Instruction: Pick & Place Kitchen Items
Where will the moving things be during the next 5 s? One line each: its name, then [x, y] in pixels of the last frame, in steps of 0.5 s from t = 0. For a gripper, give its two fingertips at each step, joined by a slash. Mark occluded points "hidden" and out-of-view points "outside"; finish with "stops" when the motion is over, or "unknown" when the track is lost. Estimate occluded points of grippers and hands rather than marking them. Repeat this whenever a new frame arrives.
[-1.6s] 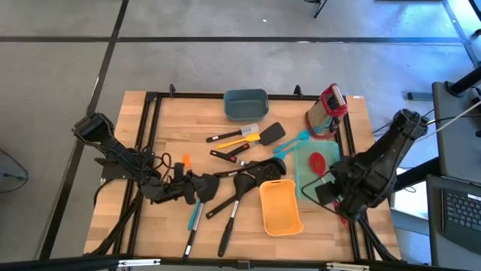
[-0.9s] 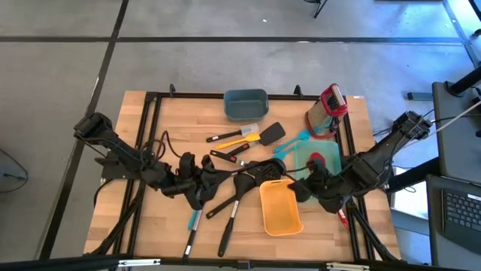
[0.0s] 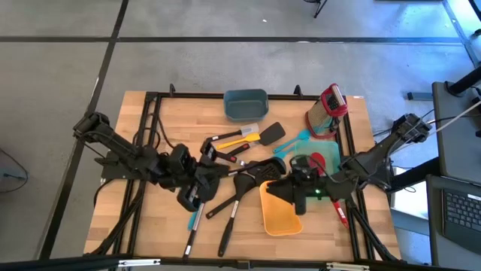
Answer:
robot's left gripper: [231, 169]/[231, 169] [229, 182]/[229, 183] [213, 174]/[210, 182] [203, 177]/[204, 189] [199, 188]/[202, 199] [186, 183]/[191, 193] [196, 198]/[200, 206] [199, 197]/[202, 205] [201, 194]/[204, 202] [200, 190]/[204, 197] [187, 182]/[193, 189]
robot's right gripper: [264, 188]/[265, 183] [241, 184]/[243, 180] [234, 168]/[231, 161] [233, 161]/[230, 156] [231, 166]/[230, 160] [231, 181]/[231, 178] [231, 178]/[229, 175] [233, 184]/[227, 172] [230, 152]/[228, 145] [232, 158]/[230, 142] [241, 186]/[240, 170]

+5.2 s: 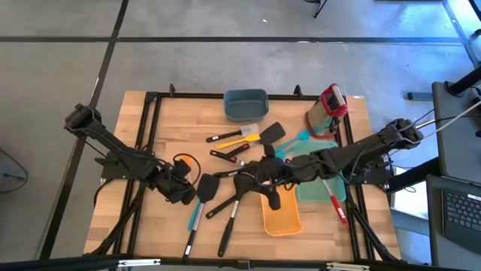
robot's left gripper: [188, 181]/[194, 188] [192, 177]/[197, 181] [190, 176]/[194, 181] [195, 178]/[199, 180] [197, 192]/[198, 193] [199, 202]/[198, 202] [192, 238]/[193, 240] [205, 227]/[208, 232] [221, 203]/[224, 208] [224, 199]/[227, 206] [232, 197]/[235, 206]
robot's right gripper: [244, 188]/[244, 172] [262, 177]/[260, 163] [265, 178]/[263, 165] [266, 179]/[261, 166] [263, 163]/[257, 152] [263, 162]/[257, 151] [263, 161]/[256, 152] [260, 163]/[255, 156] stops

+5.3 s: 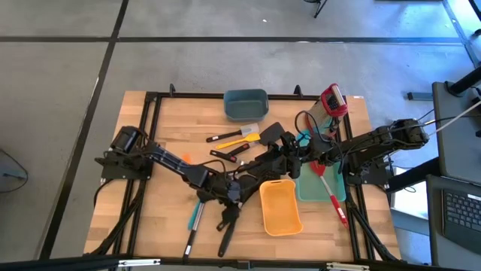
black ladle: [236, 210] [237, 210] [238, 210] [239, 209] [237, 206] [233, 186] [240, 160] [242, 147] [233, 146] [225, 142] [220, 135]
orange plastic tray: [280, 207] [280, 207] [280, 207] [281, 208] [285, 219] [287, 227] stops
robot's left gripper: [238, 201]/[240, 210] [240, 197]/[243, 206] [243, 191]/[246, 200] [246, 197]/[249, 205] [247, 204]/[247, 204] [243, 180]/[243, 180] [252, 142]/[252, 142] [246, 130]/[246, 130] [242, 129]/[242, 129] [230, 127]/[230, 127] [221, 119]/[221, 119]
robot's right gripper: [260, 165]/[254, 159] [260, 165]/[254, 159] [260, 165]/[254, 159] [259, 166]/[254, 160] [259, 167]/[254, 161] [260, 167]/[254, 161] [265, 165]/[257, 162] [266, 165]/[258, 162] [262, 148]/[255, 146] [254, 143]/[247, 140] [254, 150]/[247, 147]

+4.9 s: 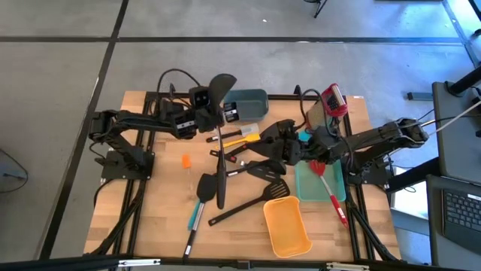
black ladle: [220, 135] [219, 132] [211, 136] [205, 144] [199, 153] [198, 154] [193, 154] [192, 154] [200, 149] [206, 145] [204, 146]
robot's left gripper: [221, 119]/[221, 119] [218, 118]/[217, 118] [209, 127]/[208, 128] [200, 148]/[200, 148] [194, 154]/[193, 154] [195, 154]/[194, 154] [194, 156]/[193, 156] [194, 154]/[194, 154] [196, 148]/[196, 148] [204, 148]/[204, 148] [204, 147]/[203, 147]
robot's right gripper: [253, 149]/[246, 147] [251, 152]/[242, 146] [228, 160]/[219, 153] [222, 178]/[209, 169] [213, 172]/[204, 162] [212, 172]/[204, 162] [205, 174]/[197, 164] [204, 176]/[196, 165] [204, 183]/[196, 172] stops

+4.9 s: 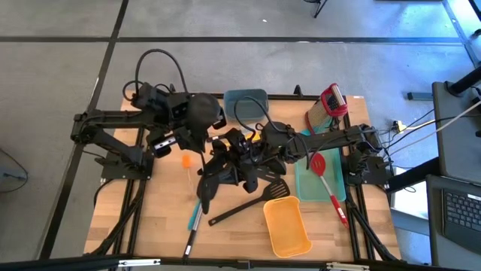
black ladle: [202, 147] [211, 143] [211, 144] [213, 144] [216, 142] [219, 140] [221, 141] [227, 132] [230, 129] stops
robot's left gripper: [203, 148]/[203, 148] [212, 140]/[211, 140] [210, 141]/[209, 141] [218, 125]/[213, 127] [219, 125]/[204, 129] [232, 104]/[222, 109] [221, 108]/[213, 115] [221, 118]/[217, 129] [235, 128]/[230, 138] [230, 122]/[225, 131] [238, 126]/[233, 133]
robot's right gripper: [204, 182]/[198, 174] [204, 181]/[200, 176] [200, 177]/[198, 174] [201, 174]/[199, 171] [201, 172]/[201, 169] [205, 170]/[204, 168] [205, 163]/[206, 162] [211, 149]/[211, 148] [211, 148]/[211, 147] [215, 147]/[216, 146] [215, 147]/[215, 146]

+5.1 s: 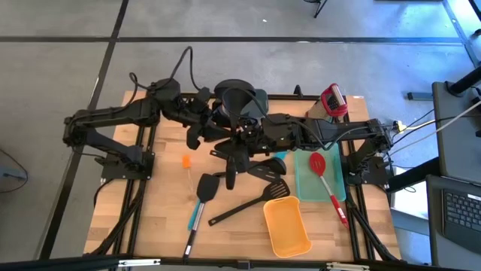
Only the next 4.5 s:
black ladle: [233, 128] [228, 122] [223, 115] [221, 109] [234, 119] [259, 135] [276, 144] [285, 150] [285, 147] [285, 145]
robot's left gripper: [240, 126]/[235, 134] [239, 130]/[239, 130] [228, 119]/[228, 119] [226, 108]/[226, 108] [239, 118]/[239, 118] [261, 128]/[261, 128] [288, 140]/[288, 140] [287, 146]/[288, 146] [286, 145]/[286, 145] [287, 141]/[287, 141]
robot's right gripper: [215, 147]/[216, 146] [217, 145]/[217, 144] [213, 145]/[218, 138] [232, 151]/[241, 141] [266, 170]/[277, 161] [281, 183]/[293, 175] [290, 193]/[303, 185] [294, 191]/[308, 185] [306, 212]/[318, 202] [301, 209]/[312, 203]

